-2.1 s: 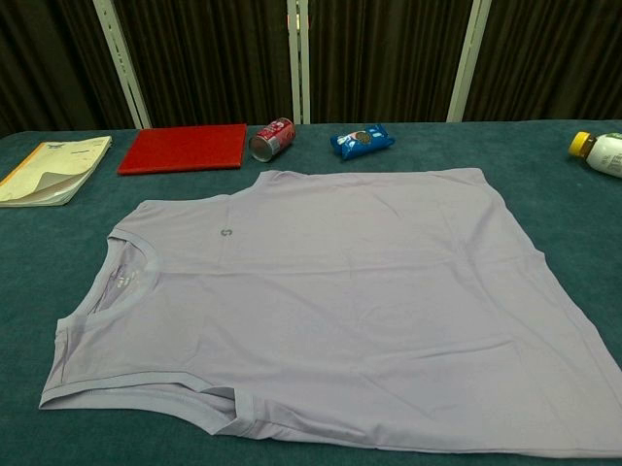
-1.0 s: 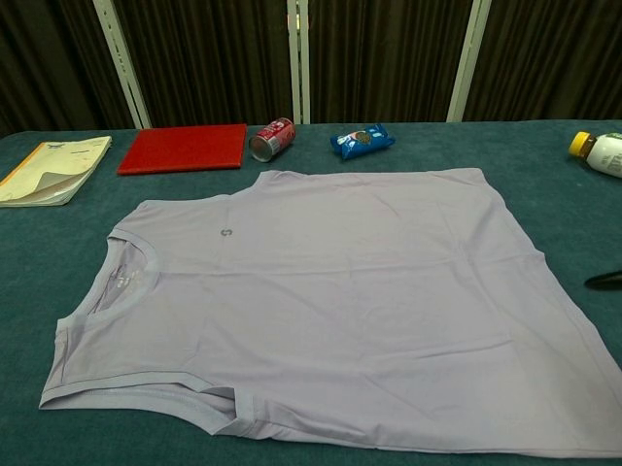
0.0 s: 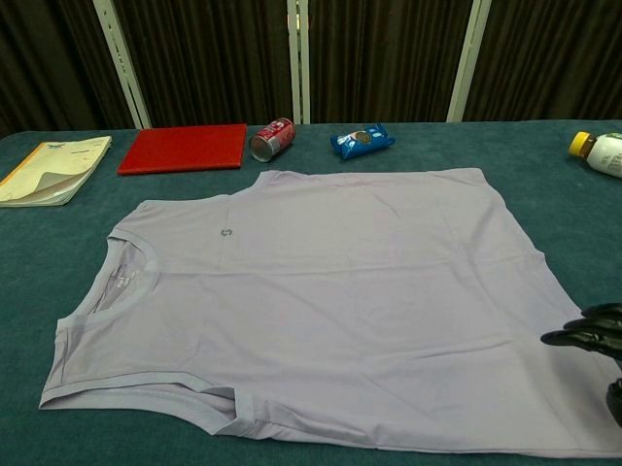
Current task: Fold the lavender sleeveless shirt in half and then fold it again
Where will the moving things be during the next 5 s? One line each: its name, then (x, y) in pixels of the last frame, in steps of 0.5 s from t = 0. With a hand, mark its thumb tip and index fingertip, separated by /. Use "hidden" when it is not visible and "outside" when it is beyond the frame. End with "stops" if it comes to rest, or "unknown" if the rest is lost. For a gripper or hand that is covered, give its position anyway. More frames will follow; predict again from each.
left robot hand: outside outside outside outside (0, 319)/(27, 274) (1, 382)/(33, 337) (11, 416)/(43, 372) (32, 407)/(62, 363) (48, 404)/(73, 370) (57, 376)/(72, 367) (49, 358)/(61, 351)
right robot hand: (620, 456)/(620, 424) (620, 451)/(612, 425) (620, 436)/(618, 426) (620, 430)/(620, 421) (620, 419)/(615, 414) (620, 417)/(611, 414) (620, 422)/(613, 417) stops

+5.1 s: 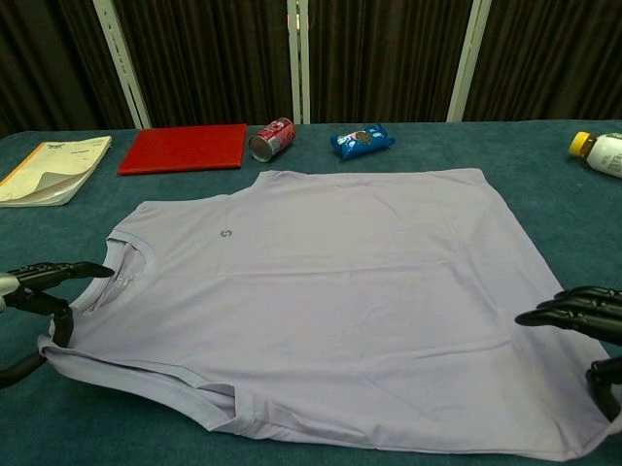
lavender sleeveless shirt: (336, 311) (322, 328) (308, 346) (303, 353) (305, 336) (301, 308) (297, 297) (294, 287) (294, 279) (294, 274) (295, 273)
left robot hand: (47, 354)/(58, 348) (0, 380)/(5, 372) (0, 423)/(0, 414) (0, 437)/(0, 427) (10, 314)/(27, 302) (58, 248)/(72, 238) (77, 229)/(88, 219) (83, 216)/(93, 207) (88, 215)/(97, 206) (93, 217)/(104, 208) (97, 218)/(111, 211)
right robot hand: (620, 424)/(614, 419) (620, 435)/(620, 426) (620, 464)/(620, 464) (620, 464)/(620, 464) (609, 339)/(597, 339) (519, 216)/(509, 215) (482, 189)/(475, 190) (462, 173)/(455, 172) (461, 167)/(455, 165) (466, 170)/(460, 168) (467, 177)/(463, 175)

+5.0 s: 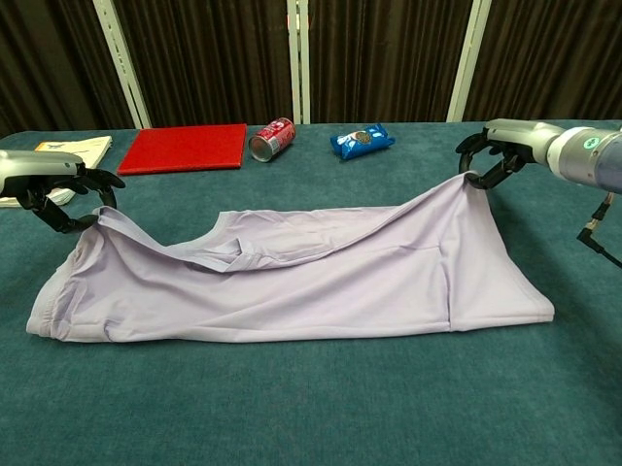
left robot hand: (97, 218)/(111, 211) (78, 216)/(100, 191) (54, 212)/(87, 164) (13, 216)/(58, 159) (78, 206)/(121, 161) (164, 216)/(196, 196) (213, 247)/(235, 228) (230, 257)/(247, 238) (241, 258)/(253, 243) (243, 242)/(247, 235) (227, 220)/(229, 212)
right robot hand: (467, 177)/(463, 175) (476, 185)/(462, 148) (487, 193)/(462, 114) (617, 180)/(584, 103) outside outside outside outside outside outside outside

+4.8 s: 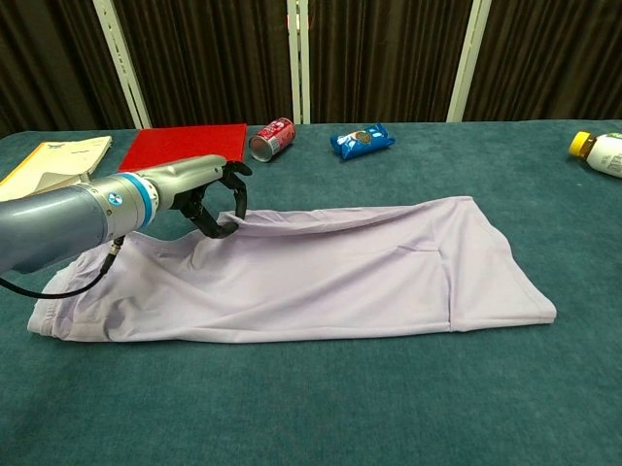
lavender sleeveless shirt: (295, 275) (294, 274) (294, 275) (294, 275) (294, 275) (294, 275) (294, 275) (295, 275) (297, 275) (294, 274) (250, 272)
left robot hand: (237, 226)/(240, 218) (222, 218)/(224, 193) (196, 226)/(205, 164) (120, 244)/(155, 168) (40, 281)/(99, 219) (20, 290)/(88, 237) (43, 298)/(102, 254) (51, 296)/(103, 262) (63, 283)/(97, 268) (65, 272)/(92, 261) (17, 246)/(40, 243)

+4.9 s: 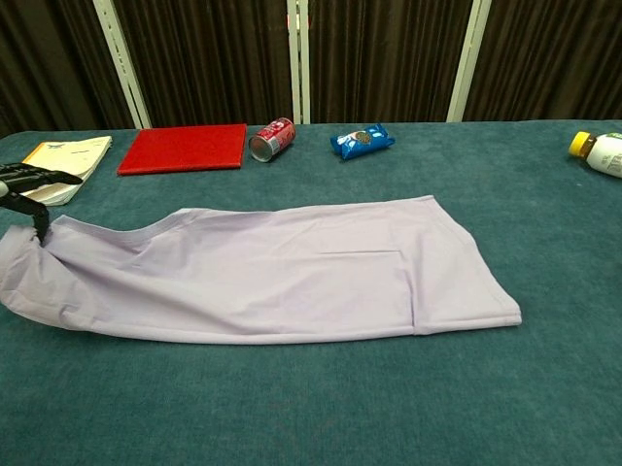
lavender sleeveless shirt: (264, 272) (159, 275) (111, 276) (137, 274) (175, 274) (190, 277) (194, 278) stops
left robot hand: (17, 246)/(40, 243) outside outside outside (104, 207)/(138, 189) (198, 224)/(227, 208) (232, 249)/(286, 188) (252, 257)/(318, 166) (220, 255)/(287, 153) (180, 287)/(237, 191) (233, 277)/(281, 188)

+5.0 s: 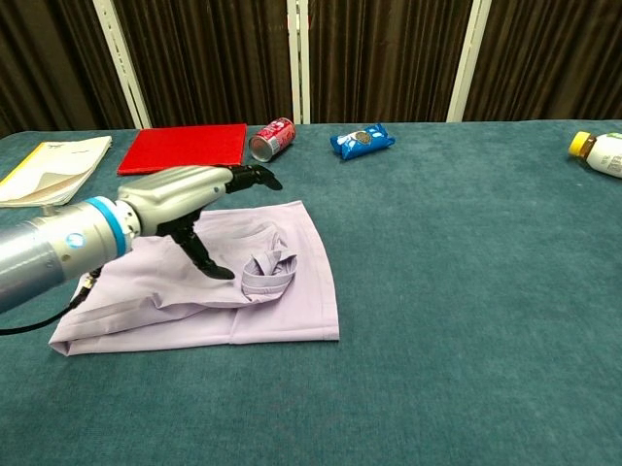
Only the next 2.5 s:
left robot hand: (233, 277)/(281, 188) (266, 286)/(313, 198) (287, 295)/(331, 206) (264, 275)/(301, 176) (136, 211)/(156, 85) (59, 173)/(70, 31)

